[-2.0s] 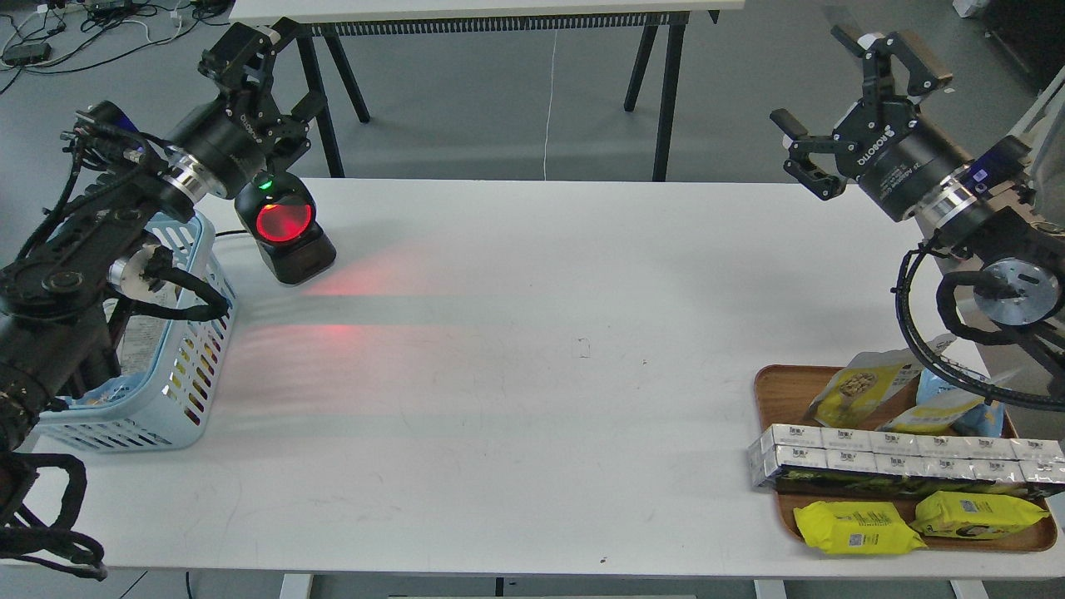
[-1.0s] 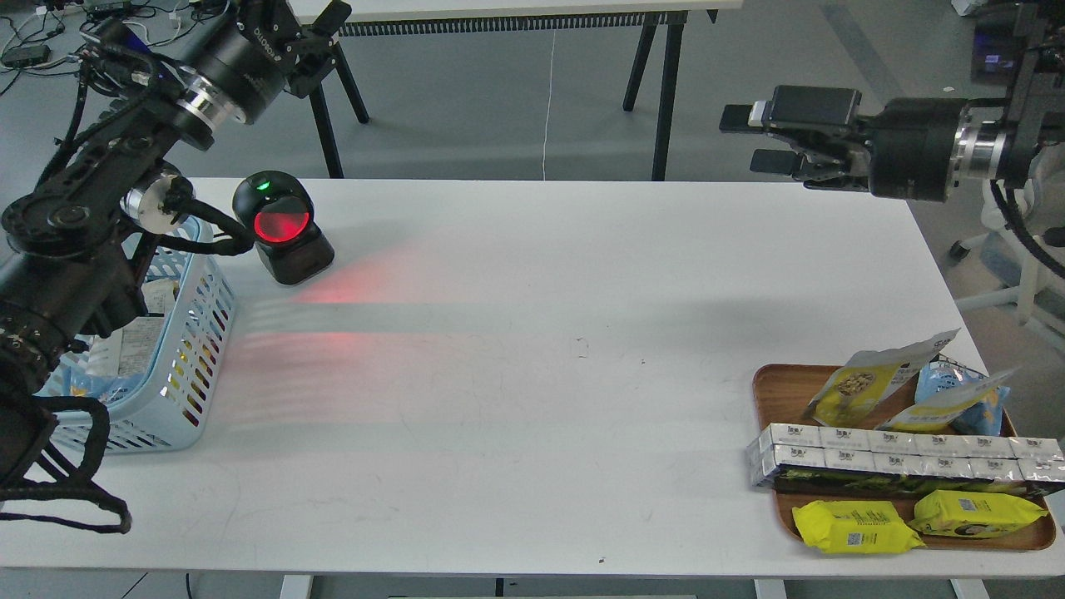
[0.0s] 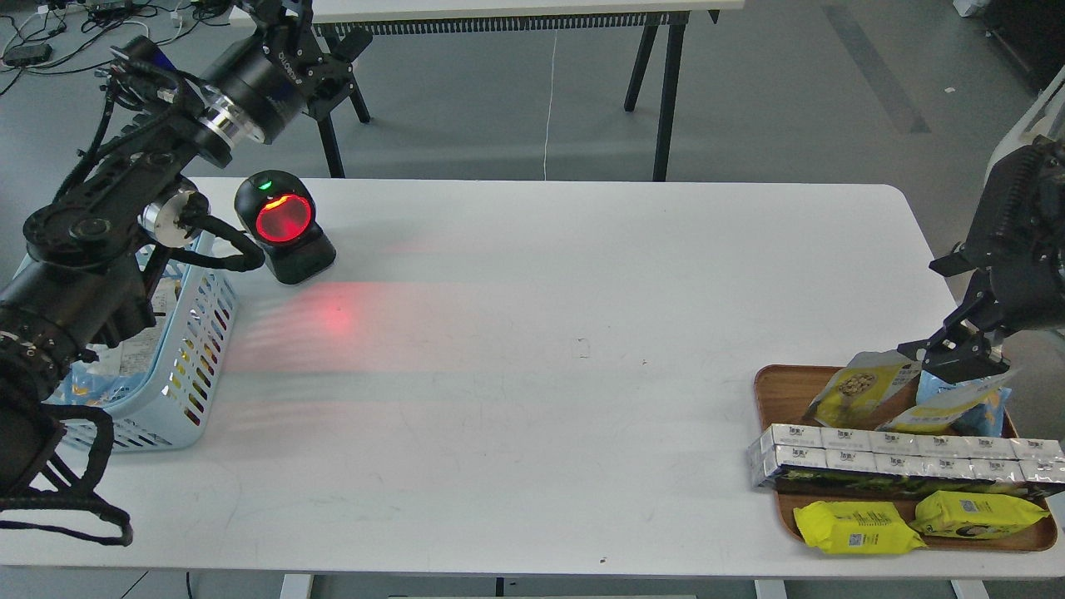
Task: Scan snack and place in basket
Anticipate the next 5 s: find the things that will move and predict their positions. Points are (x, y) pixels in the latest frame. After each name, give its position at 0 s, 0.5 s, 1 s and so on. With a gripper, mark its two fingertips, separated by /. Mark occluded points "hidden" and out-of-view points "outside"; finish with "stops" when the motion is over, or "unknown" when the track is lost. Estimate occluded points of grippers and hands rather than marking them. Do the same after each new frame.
yellow and white snack pouch: (870, 384) (870, 384) (866, 382) (842, 348) (710, 289) (543, 318) (488, 346) (494, 349) stops
robot's left gripper: outside/(363, 44) outside/(362, 46) outside/(357, 47) outside/(358, 49) outside/(359, 49) outside/(354, 60) outside/(354, 59) outside/(356, 61) outside/(347, 39) outside/(326, 18) outside/(311, 12)
robot's right gripper: (894, 335)/(921, 259) (896, 358)/(918, 290) (849, 355)/(849, 355) (841, 341)/(841, 341) (713, 260)/(713, 260) (524, 303)/(524, 303) (475, 343)/(475, 331) (482, 370)/(486, 297) (421, 217)/(464, 165) outside outside

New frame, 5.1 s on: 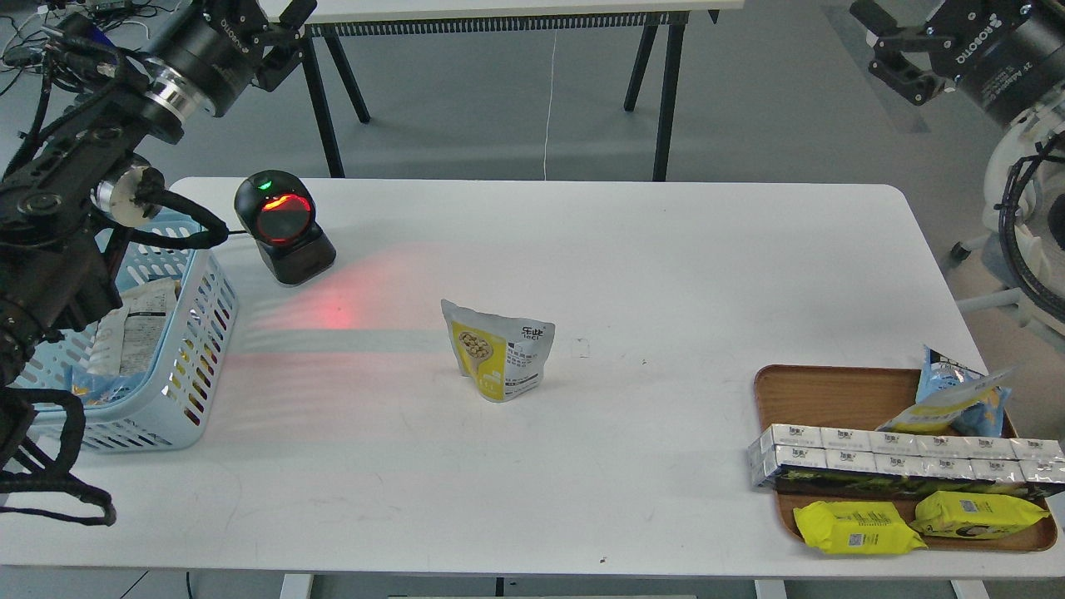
yellow and white snack pouch: (498, 349) (498, 349) (498, 349) (498, 349) (498, 349) (498, 349) (498, 351) (499, 356) (488, 348) (441, 291) (389, 233)
robot's left gripper: outside/(305, 11) outside outside (609, 113)/(550, 89) (504, 349)/(473, 292) (548, 338)/(520, 279) (538, 355)/(516, 304) (502, 350)/(497, 337) (485, 335)/(485, 335) (441, 209)/(441, 209) (379, 174)/(379, 174)
robot's right gripper: outside/(858, 7) outside/(854, 45) outside/(867, 44) outside/(890, 49) outside/(895, 53) outside/(896, 69) outside/(905, 72) outside/(904, 74) (986, 8)/(903, 82) outside/(912, 72) outside/(917, 65)

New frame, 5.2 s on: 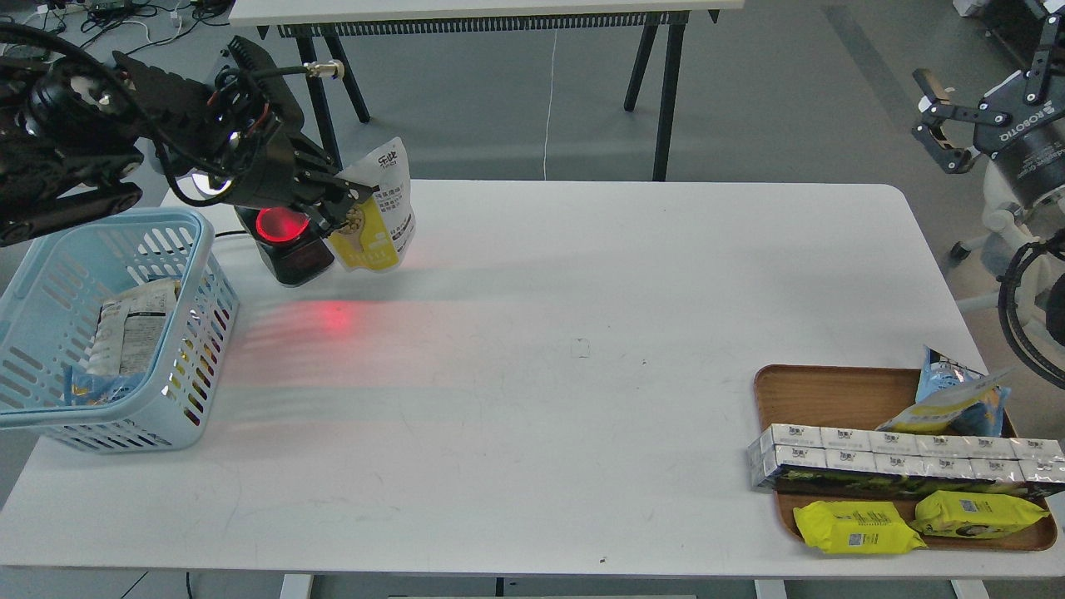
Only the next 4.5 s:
yellow and white snack pouch: (368, 208) (318, 201) (216, 150) (68, 159) (95, 266) (123, 286) (139, 293) stops
robot's left gripper: (364, 196)/(364, 196) (317, 198)/(317, 198) (203, 108)/(203, 108) (36, 150)/(36, 150) (78, 257)/(78, 257) (137, 295)/(132, 290) (162, 237)/(106, 195) outside/(276, 13) outside/(396, 39) (335, 26)/(350, 97)
robot's right gripper: outside/(918, 64) outside/(915, 66) outside/(912, 67) outside/(910, 69) outside/(913, 65) outside/(917, 63) outside/(915, 65) outside/(908, 53) outside/(859, 58) (840, 16)/(783, 95)

